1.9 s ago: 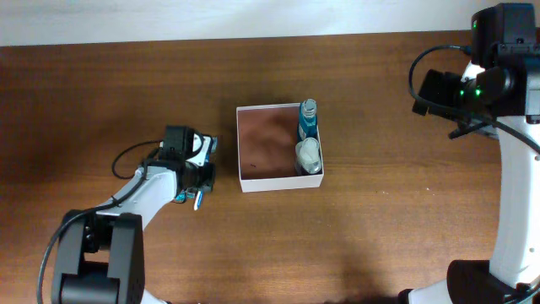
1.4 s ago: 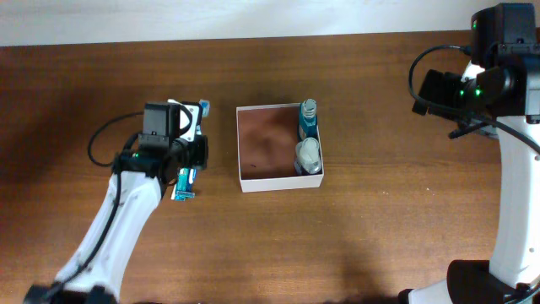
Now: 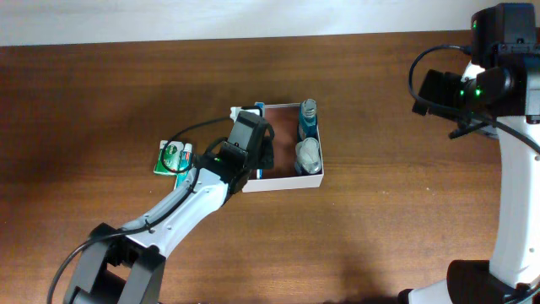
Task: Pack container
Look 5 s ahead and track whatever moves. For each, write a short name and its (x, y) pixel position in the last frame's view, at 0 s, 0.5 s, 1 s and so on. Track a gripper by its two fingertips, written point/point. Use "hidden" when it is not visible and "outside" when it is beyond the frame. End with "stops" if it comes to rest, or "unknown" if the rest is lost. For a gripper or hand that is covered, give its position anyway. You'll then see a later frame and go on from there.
blue razor: hidden hidden hidden (191, 177) (191, 177) (191, 177) (191, 177) (194, 177) (196, 175) (199, 166) (232, 141)
robot's left gripper: (259, 143)/(260, 143) (253, 146)/(259, 146) (237, 136)/(245, 136) (182, 145)/(199, 145) (194, 168)/(207, 169) (187, 166)/(201, 166) (190, 170)/(201, 170) (192, 173)/(201, 173) (195, 175)/(198, 175) (198, 163)/(200, 163) (228, 124)/(231, 124)

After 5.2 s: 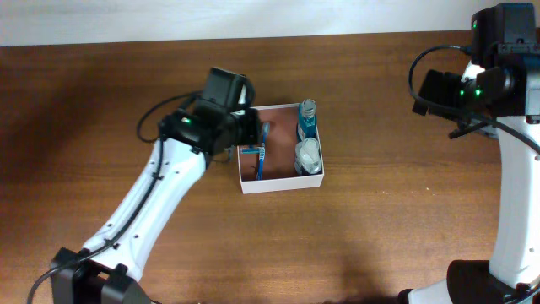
blue razor: (251, 133) (272, 143) (271, 151) (272, 157) stops
robot's left gripper: (252, 127)/(254, 127) (270, 139)/(272, 139) (264, 145)/(271, 144) (262, 133)/(262, 133) (246, 175)/(246, 175) (251, 188)/(251, 188) (251, 183)/(251, 183) (236, 180)/(236, 180) (169, 151)/(190, 147) (182, 158)/(194, 158) (178, 163)/(189, 163)

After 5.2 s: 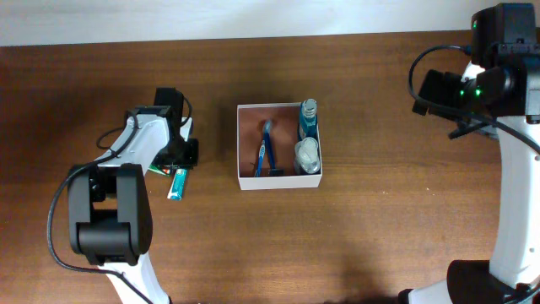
toothpaste tube: (181, 171) (189, 165) (198, 158) (231, 147) (270, 134) (267, 144) (266, 149) (265, 151) (270, 153) (278, 155) (278, 155)
robot's left gripper: (178, 164)/(189, 163) (181, 164)/(187, 164) (194, 163)/(196, 163) (230, 115)/(233, 114) (270, 120)/(273, 120) (266, 131)/(268, 131) (263, 135)/(266, 135) (261, 138)/(264, 138) (255, 140)/(267, 139) (252, 125)/(265, 126) (186, 118)/(214, 123)

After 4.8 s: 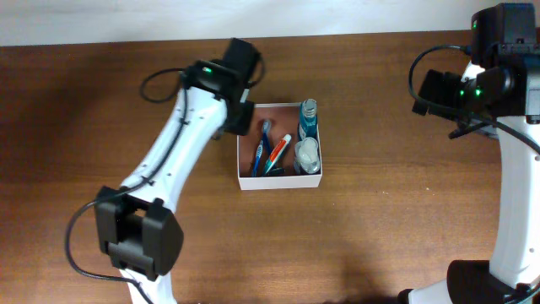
green soap packet: hidden (165, 157) (165, 157) (166, 158) (168, 158) (170, 158) (185, 142) (222, 137) (260, 132) (263, 136) (260, 141)
robot's left gripper: (218, 121)/(238, 125) (148, 128)/(183, 129) (149, 148)/(185, 150) (153, 151)/(188, 156) (158, 156)/(186, 160) (164, 157)/(180, 159) (180, 141)/(197, 141) (234, 113)/(252, 117) (262, 129)/(280, 130) (253, 134)/(271, 133) (251, 141)/(268, 140)

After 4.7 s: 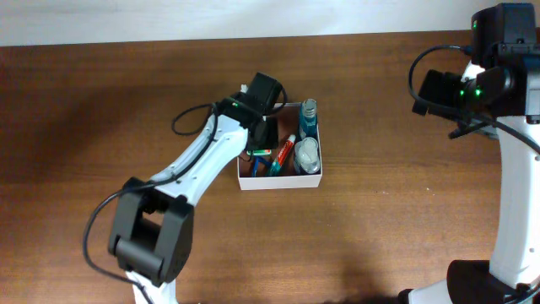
robot's left gripper: (251, 138)/(269, 137) (251, 141)/(268, 140) (249, 141)/(271, 140) (251, 126)/(274, 125) (184, 102)/(215, 96) (114, 120)/(155, 102) stops

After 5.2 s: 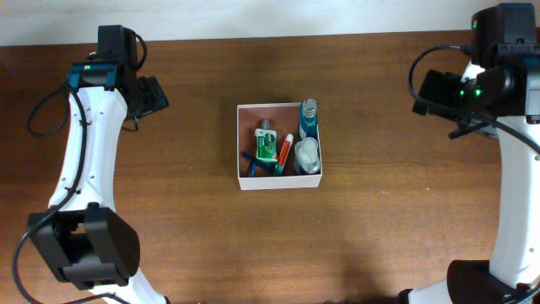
robot's right gripper: (422, 103)/(475, 121) (422, 103)/(475, 121) (422, 103)/(475, 121) (422, 103)/(475, 121) (422, 103)/(475, 121) (422, 101)/(475, 118) (464, 77)/(525, 98) (441, 151)/(491, 162) (413, 165)/(454, 172) (399, 175)/(438, 184) (395, 178)/(435, 187)

